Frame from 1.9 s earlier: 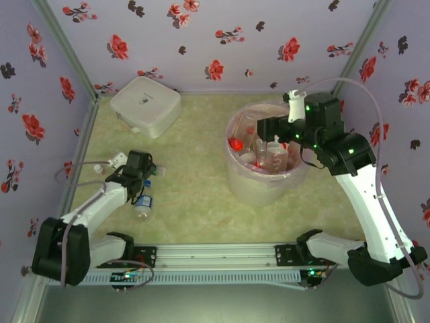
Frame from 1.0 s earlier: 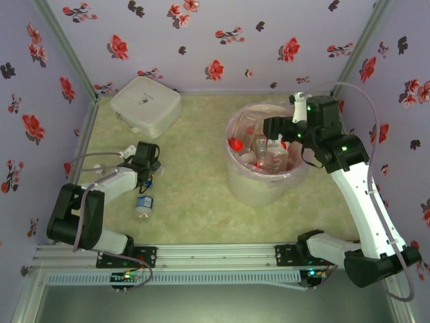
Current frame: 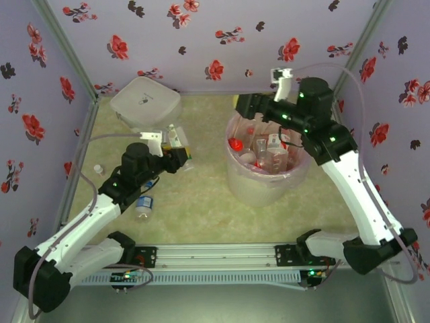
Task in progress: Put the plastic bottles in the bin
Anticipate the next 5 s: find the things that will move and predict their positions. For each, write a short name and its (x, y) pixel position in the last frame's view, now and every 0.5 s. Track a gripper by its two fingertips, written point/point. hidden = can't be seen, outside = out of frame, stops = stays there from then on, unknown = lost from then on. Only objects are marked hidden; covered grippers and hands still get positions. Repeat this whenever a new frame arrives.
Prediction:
clear bottle with green cap: (180, 147) (197, 149) (200, 146) (244, 103) (269, 111) (266, 129) (262, 136) stops
blue-label bottle with blue cap: (144, 201) (144, 201) (144, 201) (144, 201) (144, 201) (144, 201) (144, 201) (144, 201) (144, 201) (144, 201) (153, 182)
robot's left gripper: (179, 146)/(186, 146) (198, 148)/(205, 153) (199, 141)/(206, 147) (172, 136)/(195, 142) (147, 178)/(173, 178) (134, 199)/(160, 194) (132, 206)/(157, 199) (132, 207)/(157, 199) (132, 208)/(157, 200) (133, 210)/(156, 203) (145, 202)/(154, 199)
robot's right gripper: (235, 96)/(253, 94) (196, 112)/(214, 106) (195, 120)/(204, 117) (234, 82)/(246, 79) (278, 79)/(294, 79) (267, 112)/(280, 114) (263, 115)/(277, 118) (270, 106)/(290, 109) (269, 114)/(279, 115) (276, 104)/(294, 107) (277, 107)/(295, 109)

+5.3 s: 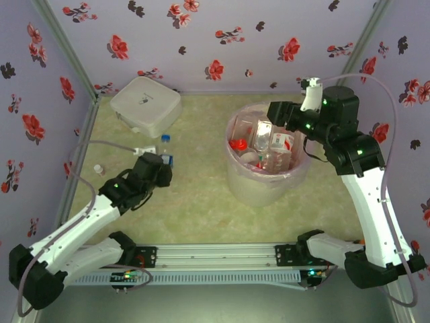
clear bottle with green cap: (262, 137) (262, 137) (262, 137) (262, 137) (262, 137) (262, 137) (263, 136) (264, 136) (264, 136) (259, 135) (231, 134)
blue-label bottle with blue cap: (165, 155) (188, 127) (199, 124) (215, 110) (262, 111) (275, 136) (269, 149) (268, 152) (268, 154) (264, 153) (241, 151)
white bin with pink liner: (267, 153) (267, 153) (267, 153) (267, 153) (267, 153) (267, 153) (267, 153) (267, 153) (267, 153) (262, 152) (237, 150)
red-label bottle with white cap: (282, 145) (282, 145) (282, 145) (282, 145) (282, 145) (283, 146) (284, 147) (284, 147) (284, 146) (279, 144) (251, 138)
robot's left gripper: (157, 168)/(166, 166) (182, 141)/(190, 141) (191, 136)/(198, 138) (184, 134)/(202, 139) (184, 141)/(204, 145) (190, 137)/(210, 140) (191, 141)/(211, 143) (189, 141)/(209, 143) (185, 141)/(205, 143) (165, 143)/(186, 141) (139, 154)/(162, 148)
robot's right gripper: (270, 104)/(284, 105) (208, 108)/(226, 103) (192, 110)/(206, 108) (200, 98)/(206, 97) (285, 84)/(295, 83) (268, 123)/(276, 120) (257, 136)/(277, 130) (268, 134)/(282, 131) (285, 128)/(309, 127) (299, 146)/(311, 149) (268, 135)/(275, 137)

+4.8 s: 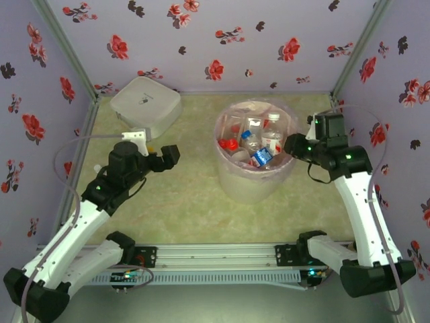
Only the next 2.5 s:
clear bottle with green cap: (253, 133) (199, 137) stops
blue-label bottle with blue cap: (257, 151) (216, 151) stops
white bin with pink liner: (255, 150) (208, 149) stops
red-label bottle with white cap: (271, 141) (221, 134) stops
robot's left gripper: (152, 148)/(174, 144) (120, 168)/(143, 157) (111, 171)/(135, 160) (108, 169)/(132, 162) (110, 153)/(134, 148) (114, 153)/(138, 149)
robot's right gripper: (288, 143)/(296, 146) (237, 126)/(247, 128) (274, 109)/(301, 114) (287, 154)/(312, 156) (289, 149)/(313, 152) (296, 148)/(319, 153)

